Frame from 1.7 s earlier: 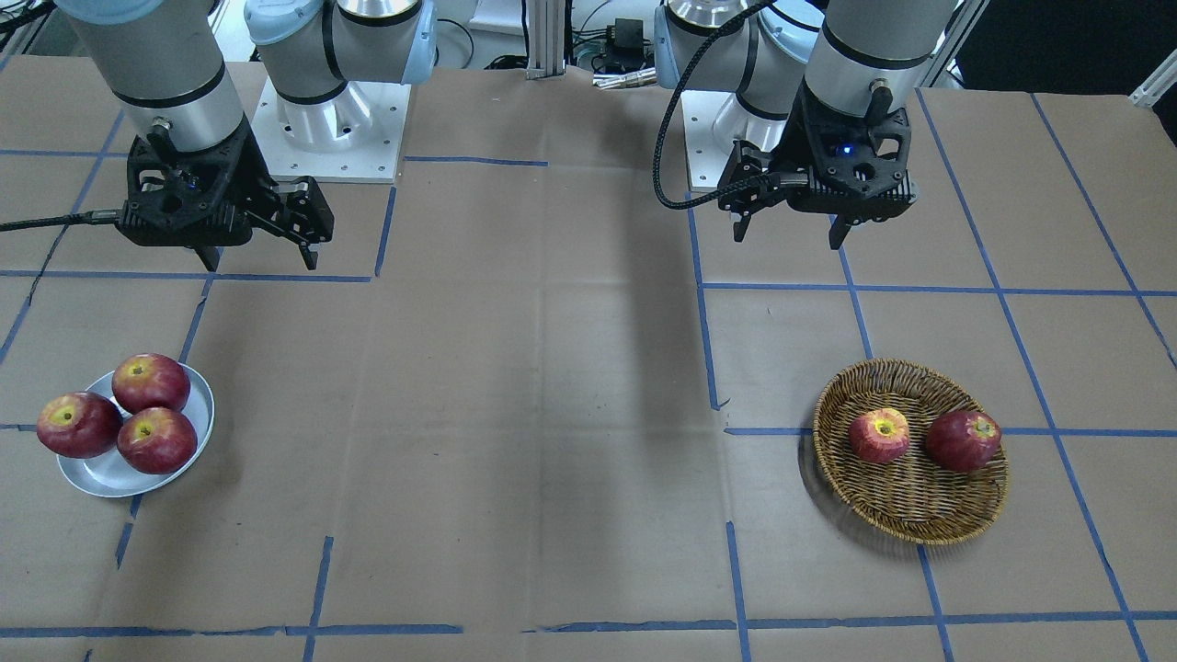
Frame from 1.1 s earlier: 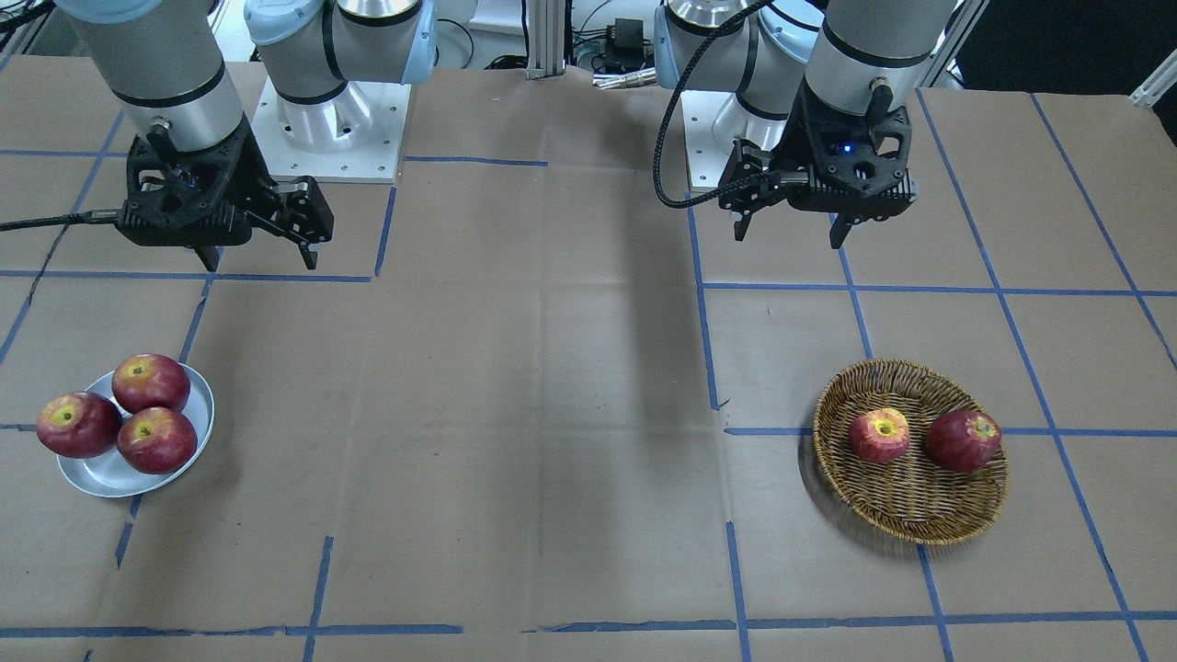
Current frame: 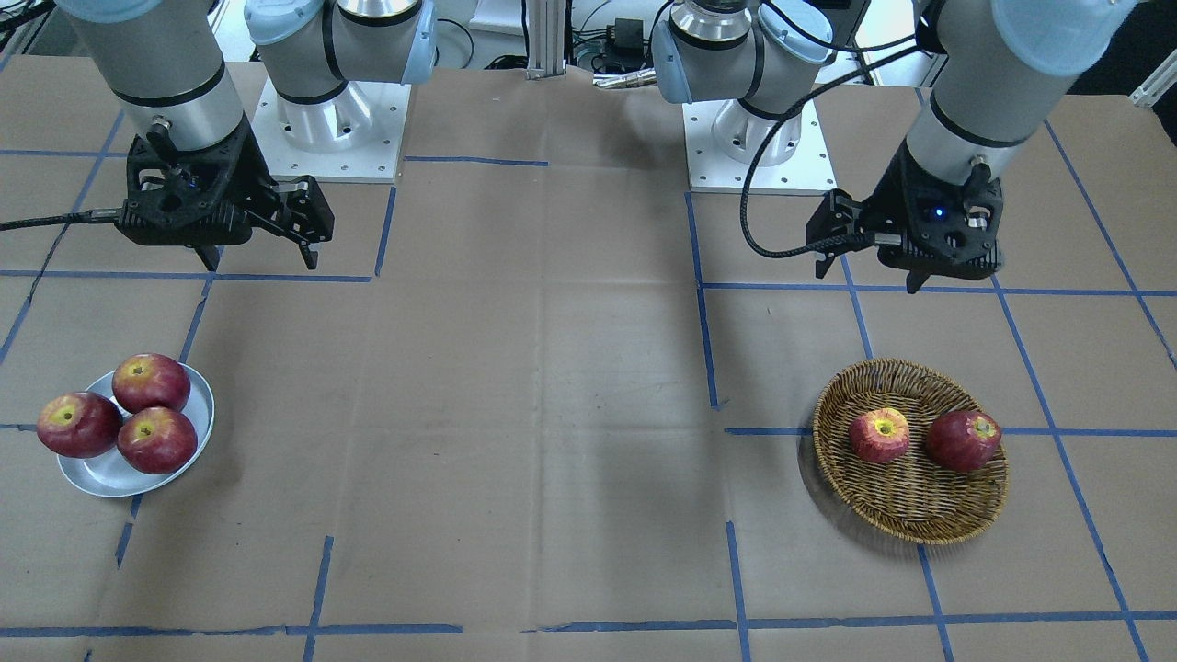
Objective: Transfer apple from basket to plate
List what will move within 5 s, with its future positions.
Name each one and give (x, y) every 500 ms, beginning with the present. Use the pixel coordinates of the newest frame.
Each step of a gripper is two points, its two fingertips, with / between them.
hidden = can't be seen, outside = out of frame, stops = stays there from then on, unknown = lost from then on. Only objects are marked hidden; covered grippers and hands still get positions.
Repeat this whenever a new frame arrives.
red-yellow apple: (879, 436) (879, 436) (879, 436) (879, 436) (879, 436) (849, 440) (814, 444) (716, 441) (609, 437) (542, 434) (542, 434)
robot's left gripper: (904, 289)/(822, 276) (927, 384)/(854, 371) (919, 430)/(850, 417) (909, 441)/(843, 428) (901, 439)/(841, 428) (905, 444)/(860, 437) (850, 443)/(804, 440) (661, 443)/(617, 443) (568, 446)/(527, 444) (566, 438)/(526, 436) (569, 437)/(523, 434)

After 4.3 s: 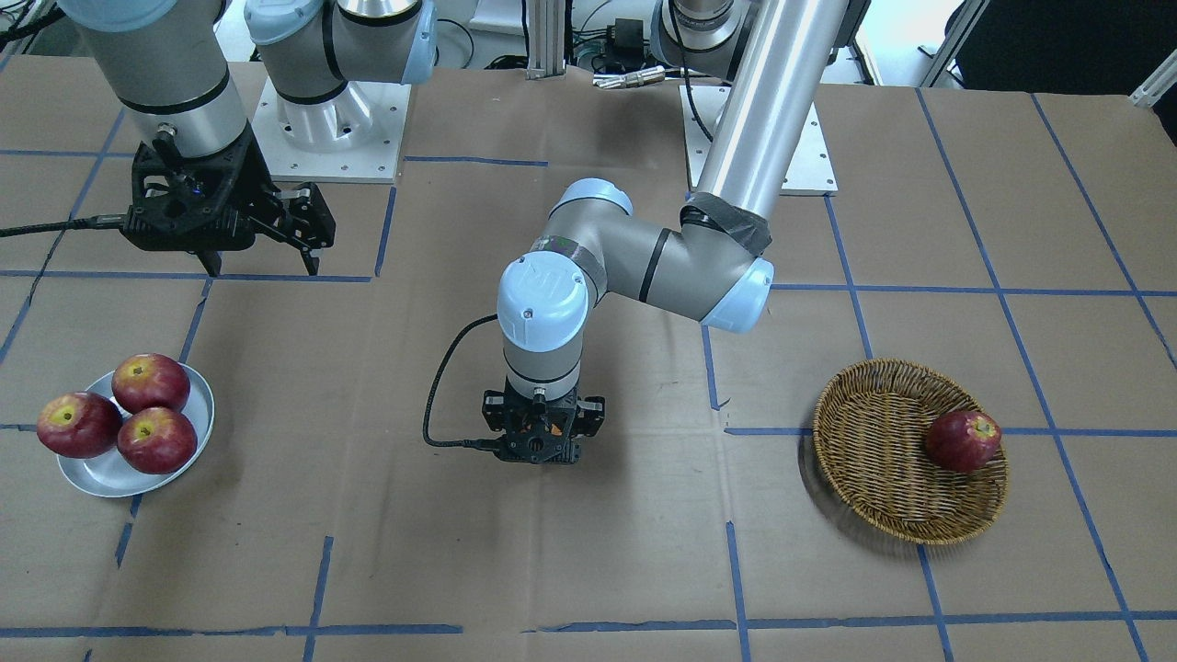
red-yellow apple: (542, 434) (542, 434) (542, 434) (542, 434) (542, 434) (542, 434) (542, 434) (542, 434) (542, 434) (449, 420) (348, 406)
robot's left gripper: (566, 440)/(525, 437) (566, 438)/(526, 436) (581, 433)/(513, 428) (668, 363)/(589, 354) (781, 213)/(693, 204) (789, 204)/(702, 195) (788, 217)/(701, 208) stops
robot's right gripper: (312, 270)/(223, 271) (312, 270)/(222, 271) (312, 273)/(223, 274) (312, 280)/(221, 280) (372, 308)/(284, 306) (488, 354)/(408, 352) (555, 400)/(483, 398) (569, 431)/(502, 429) (565, 442)/(508, 441) (539, 448)/(497, 448) (385, 414)/(333, 415)

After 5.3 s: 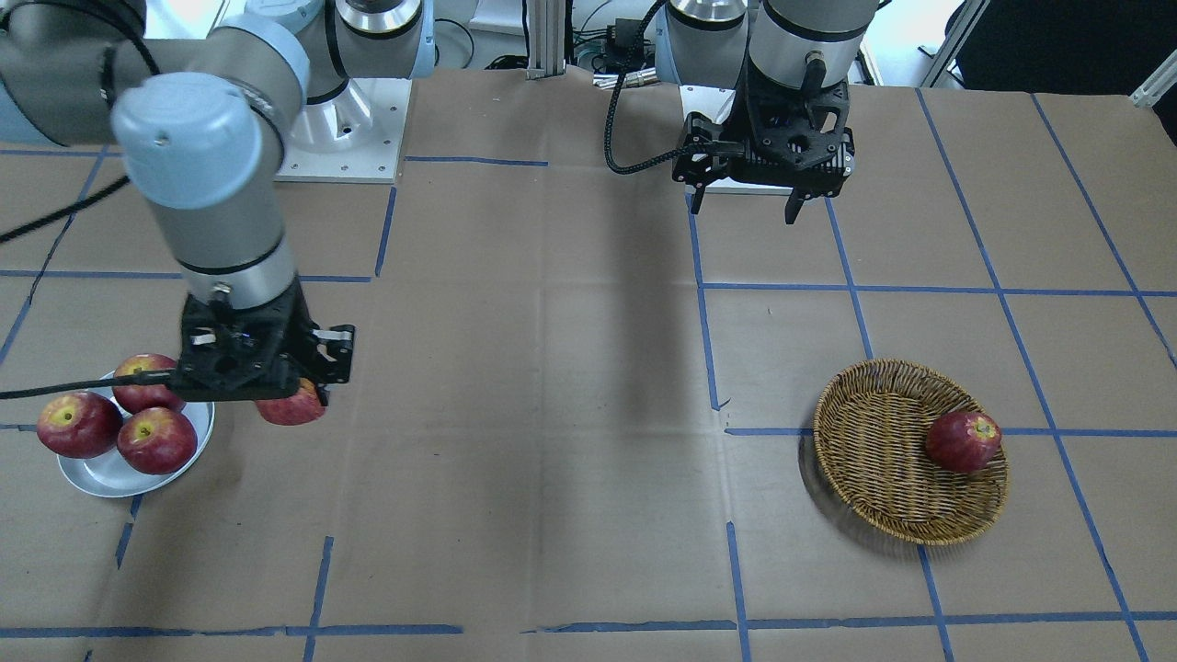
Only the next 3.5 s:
red-yellow apple: (291, 397) (158, 378) (73, 370) (83, 381) (94, 393) (101, 401) stops
robot's right gripper: (272, 388)/(215, 390) (141, 374)/(82, 376) (115, 373)/(63, 377) (129, 389)/(79, 392) (124, 394)/(75, 397) (123, 390)/(40, 393) (133, 367)/(38, 373) (262, 291)/(169, 293)

